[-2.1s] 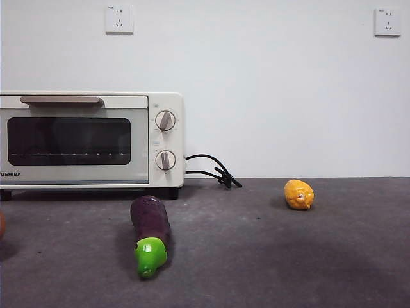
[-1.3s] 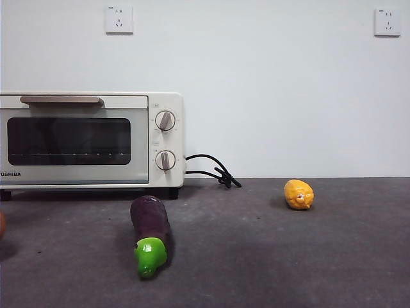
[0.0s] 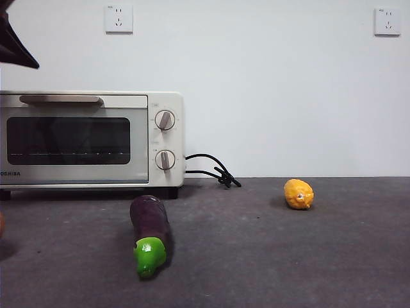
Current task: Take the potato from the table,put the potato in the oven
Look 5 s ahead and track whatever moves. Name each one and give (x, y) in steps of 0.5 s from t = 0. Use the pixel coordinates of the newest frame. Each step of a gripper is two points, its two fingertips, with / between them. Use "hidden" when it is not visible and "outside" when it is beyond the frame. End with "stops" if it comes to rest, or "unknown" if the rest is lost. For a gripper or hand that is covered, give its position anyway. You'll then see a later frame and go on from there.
oven door with window and handle: (73, 139) (73, 139) (73, 139) (73, 140) (72, 141) (72, 143) (69, 161) (68, 163) (65, 184) (65, 190) (65, 190)
left gripper: (37, 68)/(39, 65) (38, 91)/(40, 89) (43, 95)/(46, 93) (43, 97)/(46, 95) (37, 103)/(40, 101) (30, 113)/(34, 111) (14, 157)/(19, 155) (14, 159)/(19, 158) (8, 182)/(14, 181) (6, 151)/(11, 150) outside

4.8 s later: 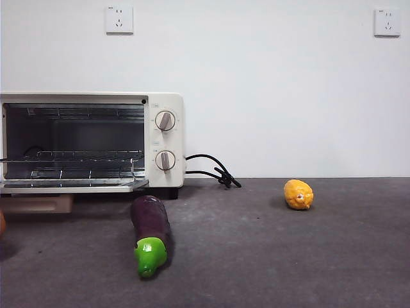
brown potato: (1, 224) (1, 224) (1, 224) (1, 224) (1, 224) (1, 224) (1, 224) (2, 224) (1, 171) (20, 106) (66, 85)
right gripper: outside outside outside (0, 82)/(43, 129) (0, 148)/(29, 186) (0, 178)/(18, 205) (0, 201)/(14, 223) (0, 219)/(7, 235) (0, 168)/(3, 182) (3, 108)/(36, 117) (43, 90)/(88, 95)

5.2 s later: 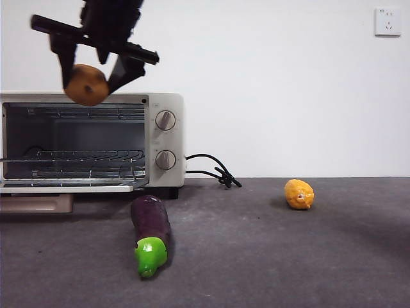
brown potato: (86, 85) (93, 113) (97, 131) (98, 133) (91, 139) (86, 142) stops
right gripper: (65, 89)/(107, 95) (74, 118)/(113, 122) (78, 137)/(116, 139) (80, 139)/(116, 141) (74, 143)/(123, 143) (69, 108)/(130, 110) (71, 41)/(106, 43) outside outside outside outside

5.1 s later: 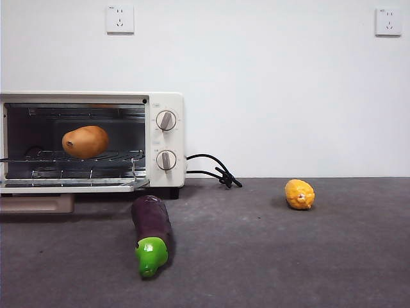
brown potato: (85, 142) (85, 142) (87, 140) (93, 134) (97, 134) (99, 139) stops
oven door with window and handle: (65, 190) (66, 190) (68, 182) (72, 159) (74, 142) stops
left gripper: outside outside outside outside outside outside (11, 111)/(14, 108) (27, 103)/(30, 100) outside outside outside

